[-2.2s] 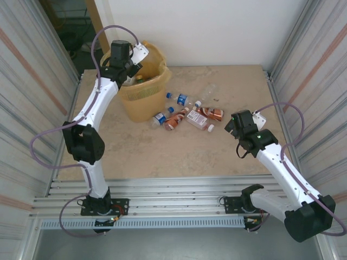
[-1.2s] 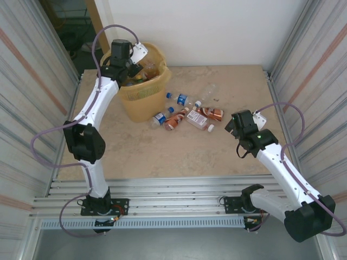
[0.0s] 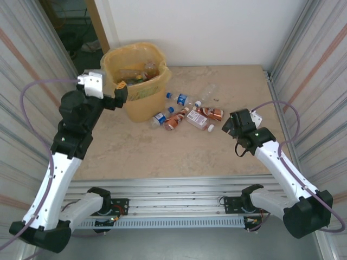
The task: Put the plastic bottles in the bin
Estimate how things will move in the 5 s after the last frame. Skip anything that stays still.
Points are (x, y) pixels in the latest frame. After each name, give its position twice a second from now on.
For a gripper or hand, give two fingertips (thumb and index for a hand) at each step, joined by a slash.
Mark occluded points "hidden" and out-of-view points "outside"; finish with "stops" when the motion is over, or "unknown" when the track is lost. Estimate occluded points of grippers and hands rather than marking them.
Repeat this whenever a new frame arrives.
pinkish bottle with white label: (200, 121) (200, 121) (200, 121) (200, 121) (198, 121) (196, 121) (196, 121) (196, 121) (191, 120) (185, 111) (179, 107)
robot's left gripper: (97, 77)/(122, 83) (108, 110)/(129, 111) (109, 124)/(128, 122) (109, 124)/(128, 122) (109, 125)/(128, 123) (109, 125)/(128, 123) (110, 125)/(129, 123) (112, 125)/(130, 123) (114, 126)/(131, 123) (127, 117)/(143, 117) (157, 105)/(170, 108)
robot's right gripper: (230, 126)/(248, 137) (217, 124)/(235, 130) (200, 119)/(218, 120) (192, 122)/(209, 118) (191, 125)/(208, 120) (191, 130)/(208, 125) (191, 128)/(207, 124) (192, 128)/(204, 124) (191, 130)/(203, 127) (186, 121)/(199, 117) (177, 118)/(191, 112)

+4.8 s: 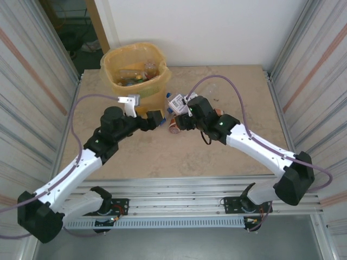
pinkish bottle with white label: (181, 107) (176, 106) (175, 105) (163, 88) (152, 71) (140, 55) (142, 60) (145, 65) (145, 70) (143, 73) (140, 75)
robot's left gripper: (147, 109)/(162, 111) (166, 101)/(176, 103) (173, 102)/(177, 102) (173, 100)/(177, 101) (156, 72)/(161, 73) (131, 51)/(137, 50) (128, 54)/(134, 52) (140, 61)/(145, 60) (140, 63)/(149, 61) (121, 58)/(138, 57) (106, 72)/(127, 72)
robot's right gripper: (180, 117)/(193, 112) (175, 118)/(188, 112) (174, 116)/(188, 110) (176, 118)/(196, 108) (185, 116)/(206, 108) (192, 115)/(214, 110) (197, 113)/(220, 110) (201, 113)/(224, 111) (202, 113)/(225, 112) (204, 113)/(226, 113) (215, 110)/(236, 114)

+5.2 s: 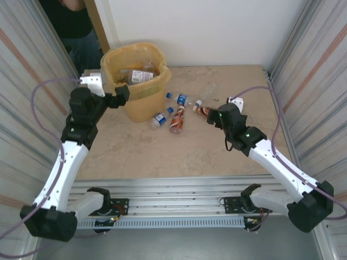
brown-label coffee bottle: (210, 113) (210, 113) (210, 113) (209, 113) (208, 115) (205, 118) (199, 122) (189, 116) (185, 110) (185, 106) (183, 104)
person's hand: (65, 3)/(61, 2) (72, 3)/(74, 9) outside outside outside outside outside outside outside outside outside
robot's left gripper: (104, 85)/(125, 85) (102, 113)/(121, 109) (100, 117)/(119, 113) (100, 117)/(119, 113) (100, 119)/(119, 114) (100, 119)/(119, 114) (100, 119)/(119, 114) (110, 116)/(128, 112) (143, 100)/(158, 100) (176, 89)/(183, 93) (182, 93)/(186, 95)
robot's right gripper: (214, 112)/(235, 115) (210, 109)/(230, 109) (208, 109)/(226, 106) (206, 110)/(222, 105) (204, 116)/(220, 111) (200, 125)/(211, 120) (196, 130)/(204, 126) (186, 125)/(195, 120) (185, 122)/(194, 117) (181, 118)/(190, 112) (179, 116)/(188, 110)

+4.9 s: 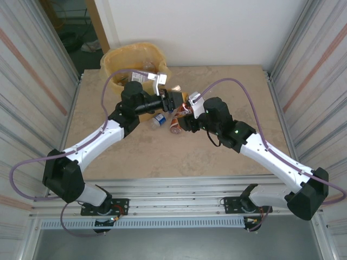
brown-label coffee bottle: (183, 104) (181, 100) (168, 83) (144, 58) (142, 65) (139, 65) (139, 62) (139, 62) (140, 63) (132, 65) (132, 66)
robot's left gripper: (182, 93)/(187, 95) (182, 92)/(185, 93) (163, 67)/(167, 69) (130, 39)/(136, 40) (130, 51)/(135, 50) (122, 54)/(136, 51) (98, 52)/(120, 50) (109, 47)/(131, 51) (122, 48)/(143, 56) (100, 54)/(122, 58) (97, 63)/(118, 67)
robot's right gripper: (179, 116)/(188, 110) (176, 118)/(192, 106) (182, 117)/(200, 106) (188, 113)/(207, 104) (191, 111)/(211, 104) (195, 110)/(216, 106) (210, 103)/(231, 106) (214, 99)/(233, 105) (216, 93)/(233, 101) (212, 88)/(227, 96) (205, 85)/(220, 92)

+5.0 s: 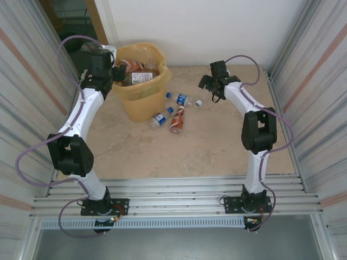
clear bottle with white cap: (206, 95) (206, 95) (208, 95) (211, 96) (216, 100) (211, 95) (197, 94) (189, 95) (183, 89) (167, 70) (152, 61)
robot's left gripper: (97, 63)/(118, 67) (93, 60)/(117, 62) (91, 69)/(115, 70) (98, 74)/(120, 74) (106, 78)/(125, 78) (130, 82)/(145, 83) (166, 85)/(177, 90) (182, 87)/(189, 90) (185, 86)/(190, 88) (158, 58)/(164, 57) (134, 46)/(140, 42)
robot's right gripper: (205, 85)/(220, 92) (203, 87)/(218, 94) (202, 93)/(216, 99) (206, 98)/(215, 102) (211, 100)/(221, 104) (203, 95)/(214, 96) (187, 98)/(197, 94) (179, 102)/(189, 96) (177, 100)/(188, 93) (184, 100)/(202, 91) (195, 99)/(216, 95)

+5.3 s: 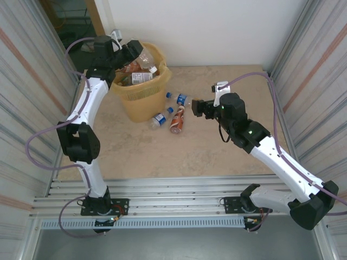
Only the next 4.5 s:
brown-label coffee bottle: (177, 120) (177, 120) (177, 120) (177, 120) (177, 120) (177, 120) (177, 119) (178, 118) (180, 119) (180, 112)
clear bottle with white cap: (144, 56) (150, 65) (151, 66) (150, 67) (149, 67) (147, 67) stops
robot's left gripper: (135, 50)/(141, 45) (130, 55)/(140, 48) (133, 51)/(146, 50) (134, 56)/(148, 58) (126, 57)/(141, 59) (123, 62)/(139, 64) (110, 58)/(129, 59) (103, 75)/(125, 73) (107, 84)/(126, 80) (117, 89)/(133, 85)
robot's right gripper: (197, 99)/(218, 96) (197, 99)/(218, 96) (195, 99)/(216, 97) (199, 100)/(220, 100) (192, 111)/(211, 113) (177, 118)/(194, 121) (174, 123)/(189, 125) (173, 125)/(186, 126) (177, 127)/(186, 127) (178, 123)/(189, 123)

